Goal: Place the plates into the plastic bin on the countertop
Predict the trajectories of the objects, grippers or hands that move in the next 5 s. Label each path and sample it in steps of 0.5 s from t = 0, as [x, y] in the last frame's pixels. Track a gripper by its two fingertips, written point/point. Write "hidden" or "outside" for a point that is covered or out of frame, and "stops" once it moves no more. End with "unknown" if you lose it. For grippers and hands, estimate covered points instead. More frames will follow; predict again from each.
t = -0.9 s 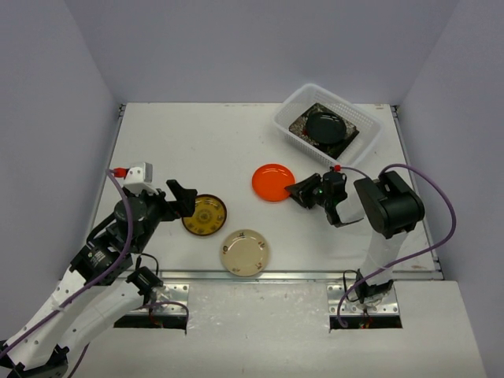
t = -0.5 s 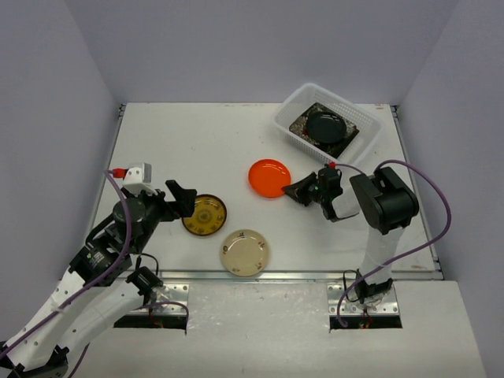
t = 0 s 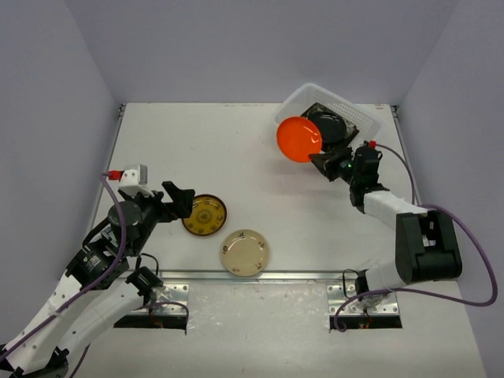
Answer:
orange plate: [299, 139] [330, 127] [328, 124] stops
cream plate: [245, 253] [245, 253] [245, 253] [245, 253] [245, 253] [240, 255] [238, 257] [238, 257] [271, 199] [321, 122] [327, 123]
robot's left gripper: [165, 191]/[194, 191] [165, 191]/[193, 191] [164, 191]/[193, 192] [162, 191]/[191, 191] [150, 193]/[178, 189] [153, 193]/[182, 189] [154, 194]/[182, 190] [154, 194]/[182, 190] [151, 194]/[179, 190] stops
robot's right gripper: [310, 157]/[310, 157] [340, 142]/[340, 142] [329, 113]/[333, 135] [305, 120]/[321, 139] [258, 224]/[274, 220] [263, 242]/[267, 241] [257, 246]/[262, 245] [255, 252]/[256, 252] [281, 184]/[281, 184] [331, 133]/[331, 133] [333, 134]/[334, 135]

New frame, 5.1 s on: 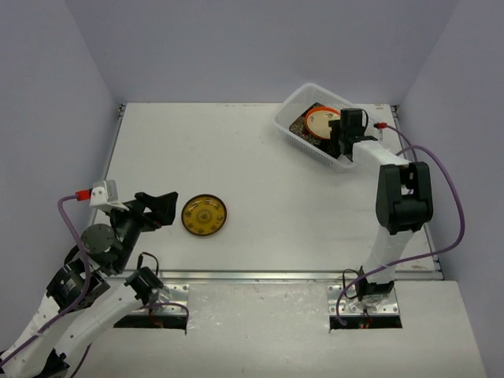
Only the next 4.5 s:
yellow patterned plate: [204, 215] [204, 215] [204, 215] [204, 215] [202, 216] [282, 161] [332, 129] [328, 124] stops
robot's left gripper: [150, 195]/[177, 192] [149, 195]/[176, 192] [146, 196]/[172, 191] [146, 196]/[173, 192] [153, 196]/[181, 192] [169, 196]/[198, 195] [174, 197]/[203, 198] [176, 197]/[205, 198] [171, 194]/[201, 193] [146, 189]/[177, 182]
robot's right gripper: [332, 126]/[334, 140] [323, 113]/[331, 137] [239, 175]/[260, 182] [219, 209]/[230, 212] [223, 214]/[223, 214] [315, 140]/[315, 140] [340, 143]/[340, 143] [335, 110]/[339, 130] [313, 131]/[336, 144] [340, 188]/[370, 189]

